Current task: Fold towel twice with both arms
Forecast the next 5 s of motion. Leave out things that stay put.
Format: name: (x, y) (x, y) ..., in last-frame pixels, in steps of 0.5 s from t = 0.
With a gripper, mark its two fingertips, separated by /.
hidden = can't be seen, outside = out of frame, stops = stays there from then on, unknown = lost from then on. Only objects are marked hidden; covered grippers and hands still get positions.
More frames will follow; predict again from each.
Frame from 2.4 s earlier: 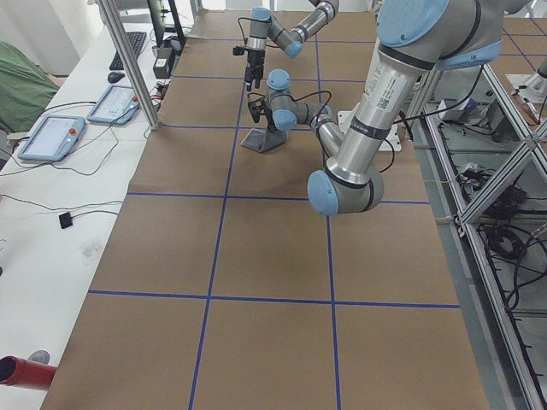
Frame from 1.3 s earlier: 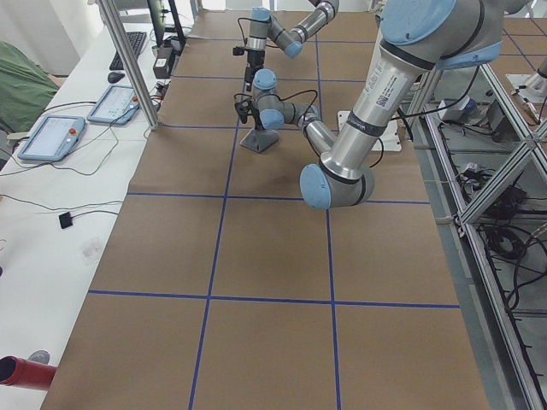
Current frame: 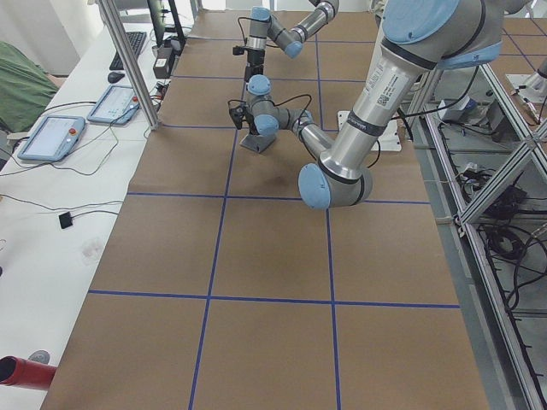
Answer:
robot's left gripper: (253, 132)/(253, 132) (252, 133)/(252, 133) (252, 136)/(246, 127) (251, 138)/(242, 123) (252, 140)/(242, 124) (250, 138)/(240, 123) (245, 139)/(235, 124) (237, 140)/(227, 124) (220, 139)/(210, 123) (202, 168)/(195, 147) (194, 233)/(196, 208)
robot's right gripper: (250, 91)/(258, 88) (250, 91)/(258, 88) (250, 91)/(258, 88) (250, 91)/(258, 88) (250, 91)/(258, 88) (249, 90)/(257, 87) (249, 89)/(257, 86) (249, 88)/(257, 86) (244, 81)/(251, 78) (242, 71)/(247, 65) (246, 55)/(248, 47)

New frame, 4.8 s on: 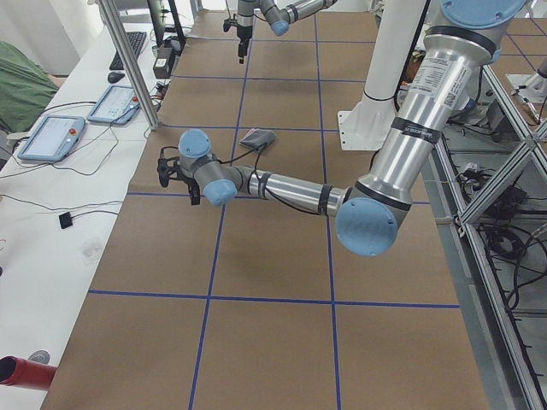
robot's left gripper: (195, 204)/(193, 181) (196, 266)/(204, 240) (194, 293)/(209, 266) (188, 294)/(208, 268) (194, 288)/(215, 263) (215, 306)/(234, 279) (212, 305)/(228, 277) (218, 300)/(231, 271) (232, 299)/(242, 269) stops
robot's right gripper: (244, 62)/(247, 55) (249, 43)/(250, 34) (259, 24)/(258, 16) (262, 15)/(261, 8) (265, 13)/(265, 6) (273, 6)/outside (282, 4)/outside stops

